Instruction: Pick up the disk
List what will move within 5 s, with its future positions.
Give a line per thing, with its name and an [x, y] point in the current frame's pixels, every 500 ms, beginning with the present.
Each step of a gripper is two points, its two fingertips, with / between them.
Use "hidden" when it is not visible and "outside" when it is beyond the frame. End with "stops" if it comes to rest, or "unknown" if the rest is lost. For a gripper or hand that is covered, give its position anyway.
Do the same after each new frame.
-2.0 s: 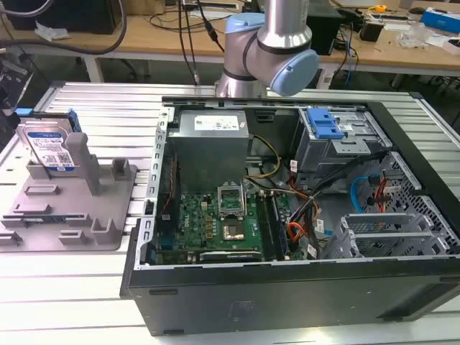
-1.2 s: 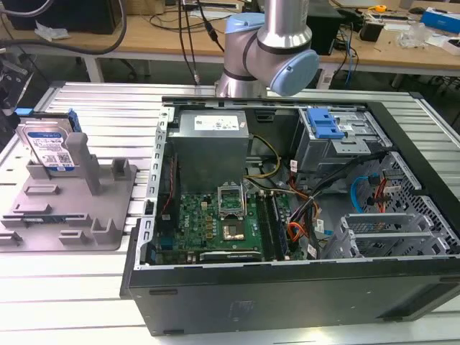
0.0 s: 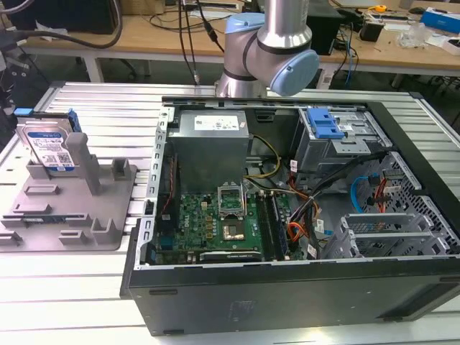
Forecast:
black robot gripper: [6, 134]/[17, 128] [6, 131]/[17, 127] [6, 127]/[18, 127] [7, 124]/[19, 126] [9, 120]/[20, 125] [11, 117]/[22, 123] [13, 115]/[22, 123] [14, 114]/[22, 122] [16, 112]/[22, 122] [18, 111]/[21, 122] [19, 109]/[20, 121]

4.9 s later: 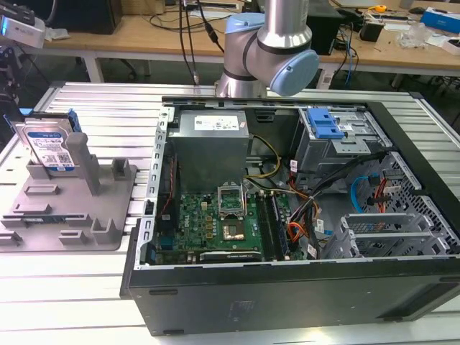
black robot gripper: [19, 110]/[20, 121] [22, 107]/[21, 118] [26, 100]/[19, 114] [30, 91]/[14, 109] [22, 88]/[4, 108] [21, 88]/[2, 108] [22, 89]/[3, 109] [24, 94]/[6, 113] [26, 98]/[10, 118] [30, 103]/[14, 122] [32, 106]/[17, 125]

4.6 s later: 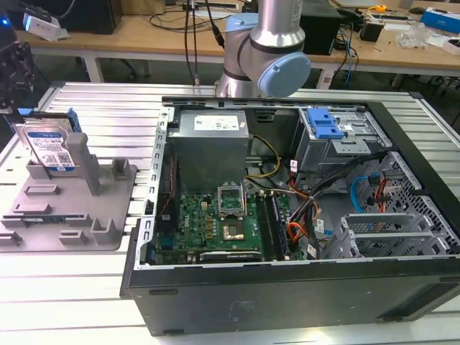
black robot gripper: [30, 103]/[15, 123] [32, 106]/[18, 125] [33, 108]/[19, 127] [34, 110]/[21, 129] [35, 111]/[22, 130] [35, 113]/[23, 131] [35, 114]/[24, 132] [35, 116]/[26, 133] [35, 118]/[27, 133] [35, 120]/[28, 134] [34, 122]/[28, 134]

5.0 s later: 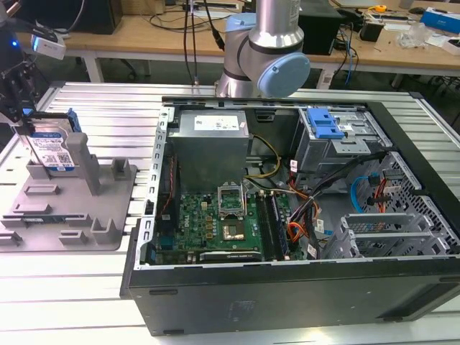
hard disk in blue caddy: [49, 142] [49, 142] [49, 142] [49, 142] [49, 142] [49, 142] [45, 132] [40, 121] [34, 107] [27, 89] [19, 68]
black robot gripper: [34, 122]/[28, 134] [34, 123]/[28, 134] [34, 123]/[28, 134] [34, 123]/[28, 134] [34, 123]/[28, 134] [34, 123]/[28, 134] [29, 112]/[23, 123] [23, 99]/[16, 110] [14, 81]/[7, 93] [7, 59]/[2, 71] [0, 34]/[0, 47]

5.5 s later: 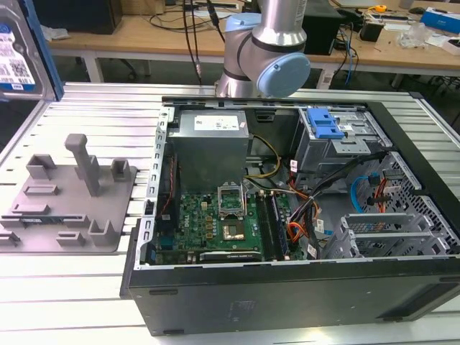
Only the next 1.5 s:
hard disk in blue caddy: [11, 45] [7, 35] [5, 30] [5, 30]

